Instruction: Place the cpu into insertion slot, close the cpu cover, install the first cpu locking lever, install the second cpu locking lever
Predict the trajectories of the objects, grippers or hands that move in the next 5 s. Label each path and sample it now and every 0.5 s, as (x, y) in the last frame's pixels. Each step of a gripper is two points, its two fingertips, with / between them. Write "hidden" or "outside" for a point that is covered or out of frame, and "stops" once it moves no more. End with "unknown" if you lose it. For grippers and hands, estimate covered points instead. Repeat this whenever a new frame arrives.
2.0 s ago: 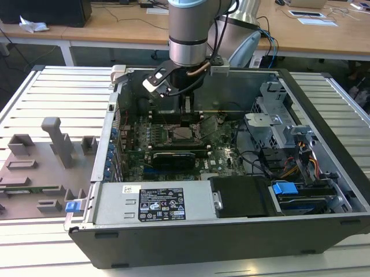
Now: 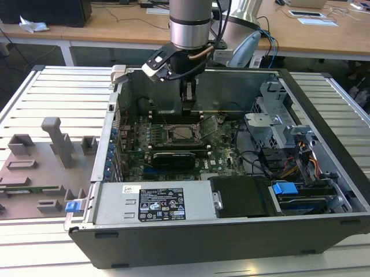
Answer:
gripper: (186, 117)/(186, 116) (186, 112)/(186, 112) (187, 108)/(187, 108) (187, 108)/(187, 108) (187, 108)/(187, 108) (187, 108)/(187, 108) (191, 108)/(191, 108) (203, 108)/(203, 108) (212, 108)/(212, 108) (219, 108)/(219, 108) (221, 110)/(220, 110)

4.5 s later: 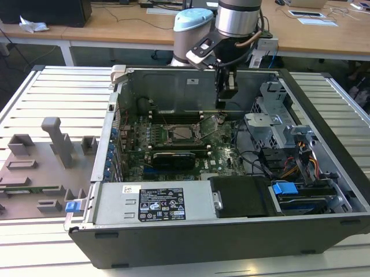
gripper: (219, 108)/(219, 108) (221, 110)/(220, 110) (224, 114)/(224, 114) (225, 116)/(225, 116) (225, 120)/(225, 120) (224, 122)/(224, 122) (222, 123)/(222, 122) (217, 123)/(217, 122) (215, 123)/(215, 122) (213, 123)/(213, 123) (211, 123)/(211, 123)

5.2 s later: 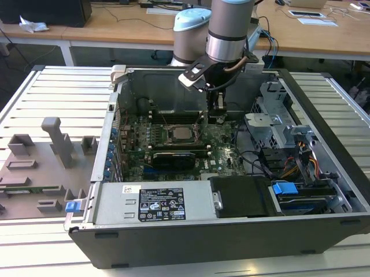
metal CPU socket cover: (201, 125) (200, 125) (199, 125) (198, 125) (198, 125) (197, 125) (194, 126) (185, 132) stops
gripper: (211, 123)/(211, 123) (210, 123)/(210, 123) (209, 123)/(209, 123) (207, 123)/(207, 123) (206, 123)/(206, 123) (205, 123)/(205, 123) (204, 123)/(204, 123) (201, 123)/(201, 123) (199, 123)/(199, 123) (197, 123)/(197, 123) (194, 124)/(194, 123)

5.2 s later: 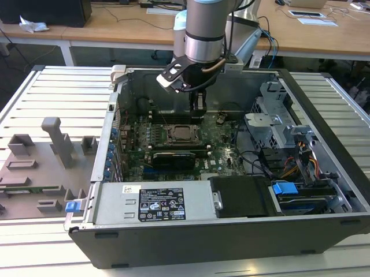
gripper: (194, 124)/(194, 123) (192, 124)/(192, 123) (192, 124)/(192, 124) (191, 124)/(191, 124) (190, 125)/(190, 125) (189, 127)/(189, 126) (186, 128)/(186, 128) (185, 127)/(185, 127) (186, 121)/(186, 121) (186, 117)/(186, 116) (186, 115)/(186, 115)

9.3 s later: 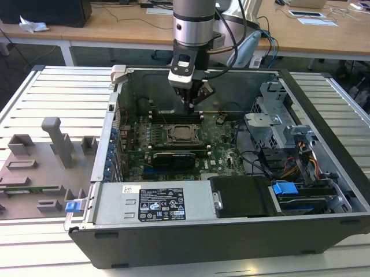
gripper: (189, 114)/(189, 113) (189, 113)/(189, 113) (189, 113)/(189, 113) (189, 113)/(189, 113) (190, 113)/(189, 112) (190, 112)/(190, 112) (190, 112)/(190, 112) (190, 112)/(190, 112) (190, 111)/(189, 111) (190, 111)/(189, 111) (181, 111)/(181, 111)

